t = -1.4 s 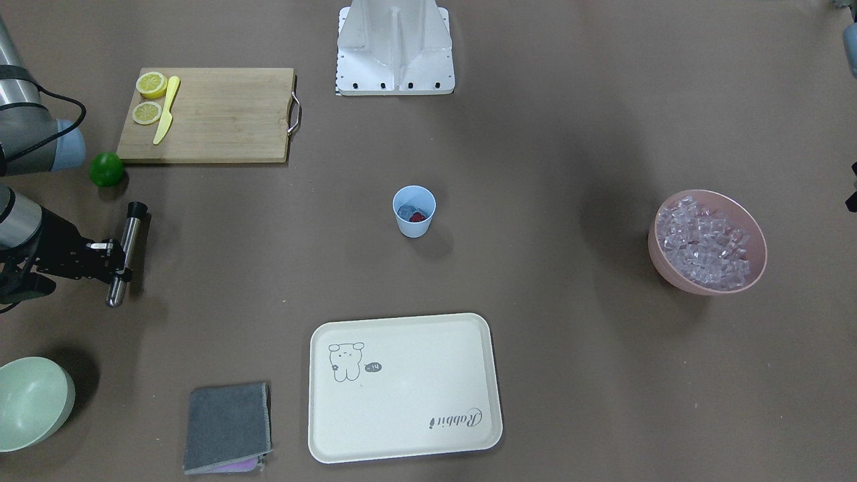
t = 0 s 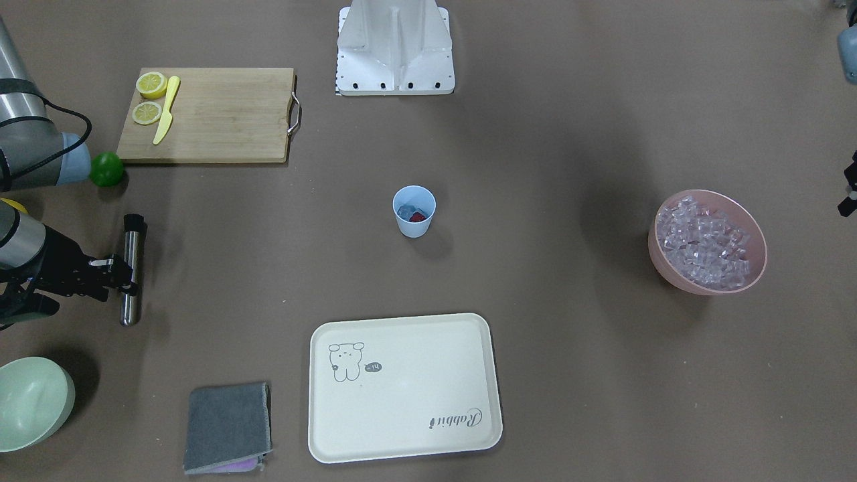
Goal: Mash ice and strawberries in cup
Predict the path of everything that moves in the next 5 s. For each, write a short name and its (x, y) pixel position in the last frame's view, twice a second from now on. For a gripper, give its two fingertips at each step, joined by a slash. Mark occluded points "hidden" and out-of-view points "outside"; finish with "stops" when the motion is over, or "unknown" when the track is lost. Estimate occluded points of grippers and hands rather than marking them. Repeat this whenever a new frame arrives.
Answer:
robot's left gripper: outside/(840, 214) outside/(833, 216) outside/(833, 232) outside/(842, 254) outside outside/(856, 304) outside/(846, 307) outside/(839, 309) outside/(855, 307) outside outside
robot's right gripper: (136, 294)/(103, 300) (97, 299)/(50, 306) (9, 292)/outside outside outside outside outside outside outside stops

